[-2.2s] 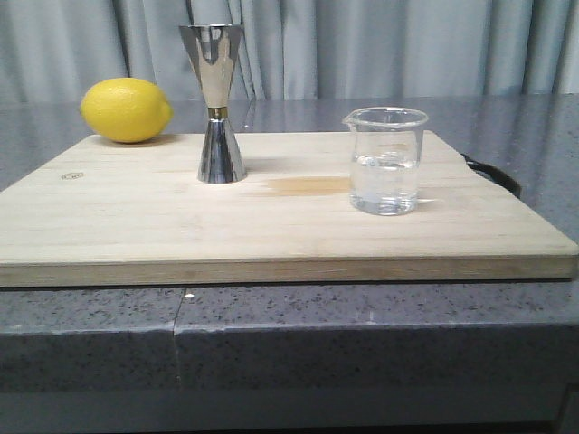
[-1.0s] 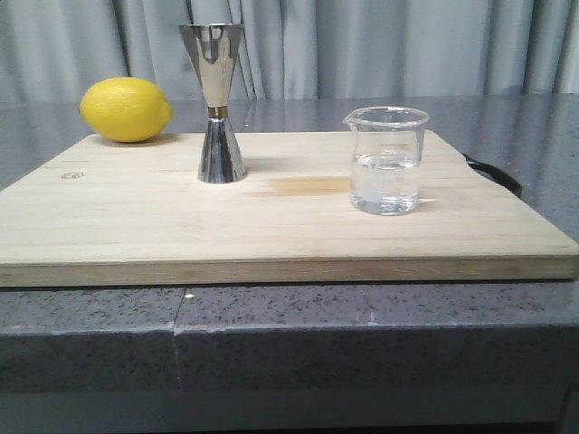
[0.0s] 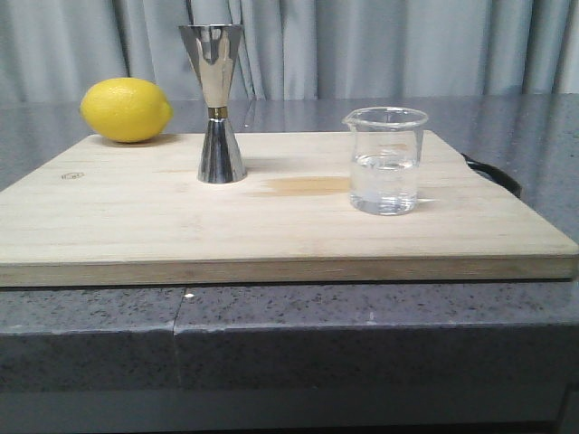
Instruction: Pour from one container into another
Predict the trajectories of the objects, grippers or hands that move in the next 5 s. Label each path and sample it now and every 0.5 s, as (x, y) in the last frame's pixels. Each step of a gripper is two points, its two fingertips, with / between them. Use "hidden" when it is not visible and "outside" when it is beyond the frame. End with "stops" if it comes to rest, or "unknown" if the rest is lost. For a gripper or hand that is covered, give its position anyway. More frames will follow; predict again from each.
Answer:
steel double-cone jigger: (215, 103) (215, 103) (215, 103) (215, 103) (215, 103) (215, 103) (215, 103) (215, 103) (215, 102) (215, 93) (212, 55)
robot's left gripper: outside outside outside outside outside (32, 90)/(63, 78) (157, 89)/(167, 83) (219, 93)/(232, 90) (235, 79)/(245, 76) (237, 75)/(244, 73) (231, 2)/outside

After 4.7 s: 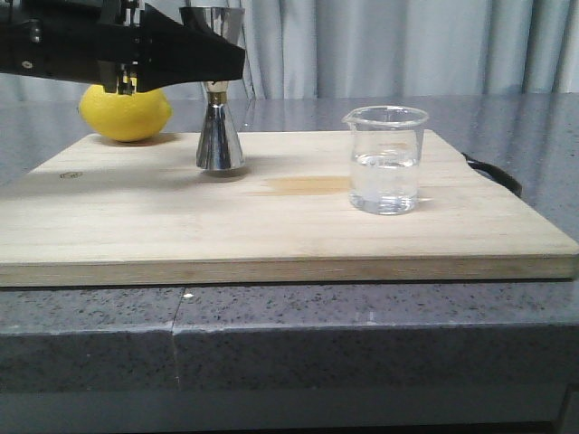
steel double-cone jigger: (215, 88) (210, 33) stops
small clear glass beaker: (385, 160) (385, 160) (385, 160) (385, 160) (385, 160) (385, 160) (384, 160) (386, 152) (392, 141) hidden hidden
robot's left gripper: (237, 65)/(245, 62) outside stops
robot's right gripper: outside outside (402, 3)/(476, 5) (400, 112)/(474, 96) (359, 150)/(430, 131) (335, 188)/(402, 166) (327, 175)/(386, 157) (334, 173)/(381, 160) (365, 94)/(416, 89) outside outside

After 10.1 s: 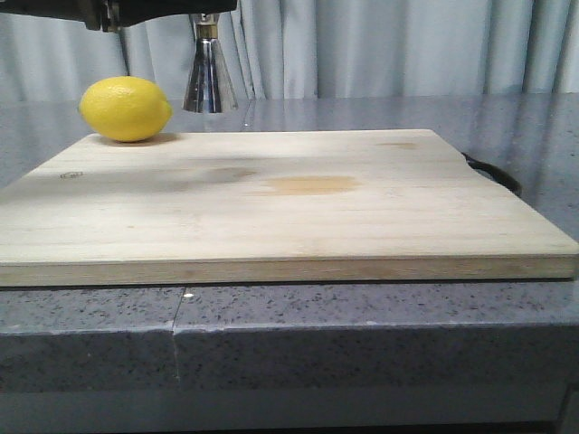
steel double-cone jigger: (207, 33) (207, 33) (207, 33) (207, 33) (207, 33) (207, 33) (207, 33) (207, 33) (207, 33) (207, 33) (210, 55)
small clear glass beaker: hidden hidden hidden hidden (393, 102) (384, 122) (381, 133) stops
robot's left gripper: outside outside outside outside outside outside outside outside outside outside (235, 28)/(242, 26)
robot's right gripper: outside outside outside (385, 40)/(434, 38) (354, 117)/(399, 110) (344, 132)/(388, 123) (343, 144)/(387, 134) (340, 117)/(404, 106) outside outside outside

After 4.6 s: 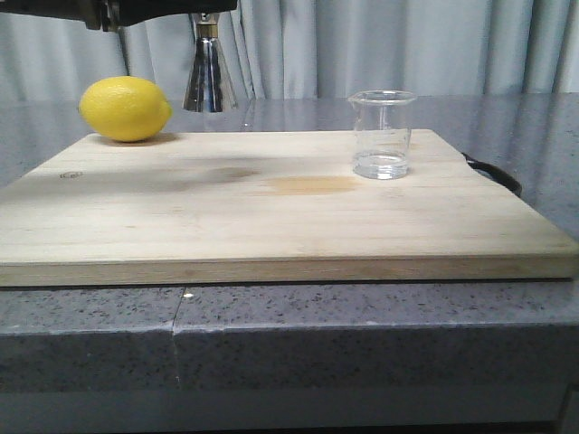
steel double-cone jigger: (207, 33) (211, 60) (215, 88) (212, 102) stops
robot's left gripper: outside (237, 46)/(244, 45) (241, 80)/(248, 80) (240, 79)/(248, 79) (227, 88)/(238, 87) (84, 39)/(98, 45) outside stops

